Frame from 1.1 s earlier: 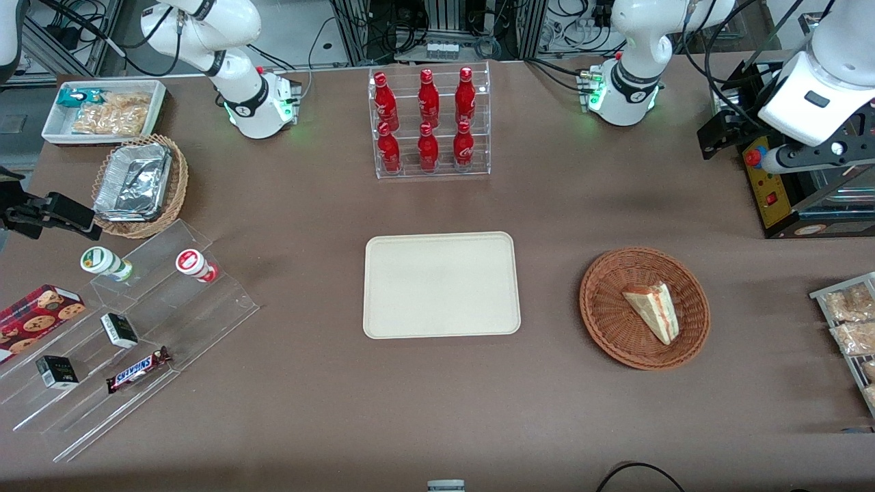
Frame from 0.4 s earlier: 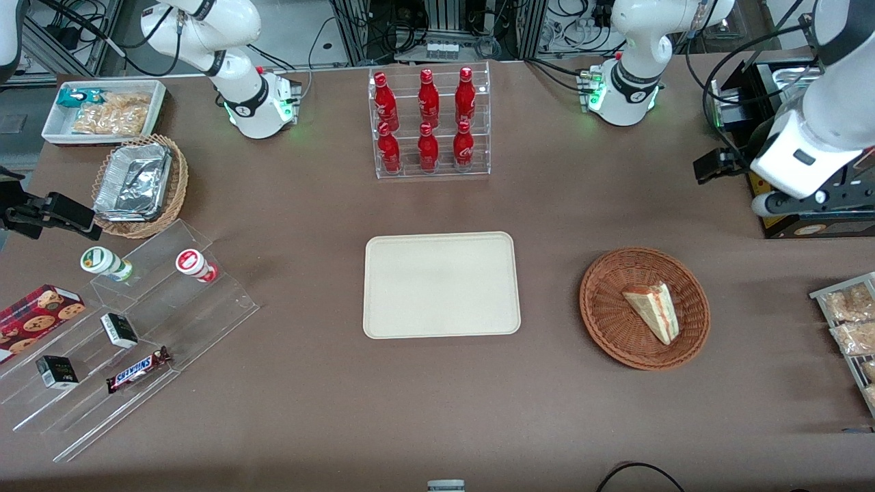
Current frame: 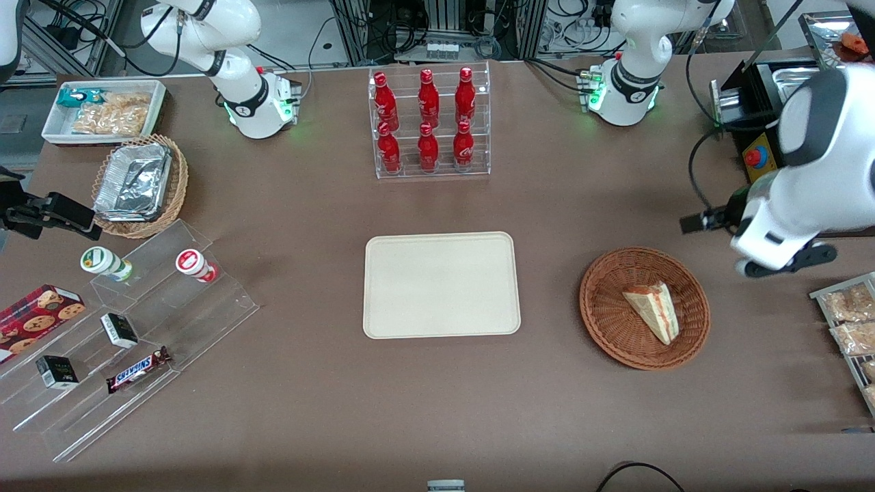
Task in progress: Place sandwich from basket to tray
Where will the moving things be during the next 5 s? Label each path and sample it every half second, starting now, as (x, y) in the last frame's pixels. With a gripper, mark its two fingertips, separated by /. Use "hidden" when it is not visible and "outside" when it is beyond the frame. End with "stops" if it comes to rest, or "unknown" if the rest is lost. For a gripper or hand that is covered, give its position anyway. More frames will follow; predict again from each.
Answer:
triangular sandwich: (654, 310) (654, 310) (654, 310) (638, 310) (583, 308) (529, 294) (474, 275) (451, 272) stops
gripper: (686, 226)/(734, 214) (645, 284)/(679, 263) (646, 308)/(673, 285) (643, 313)/(657, 299) (590, 305)/(598, 301) (504, 269)/(511, 268) (453, 251)/(459, 250) (442, 266)/(469, 262) (461, 295)/(498, 287) (557, 286)/(604, 275) (682, 237)/(736, 227)

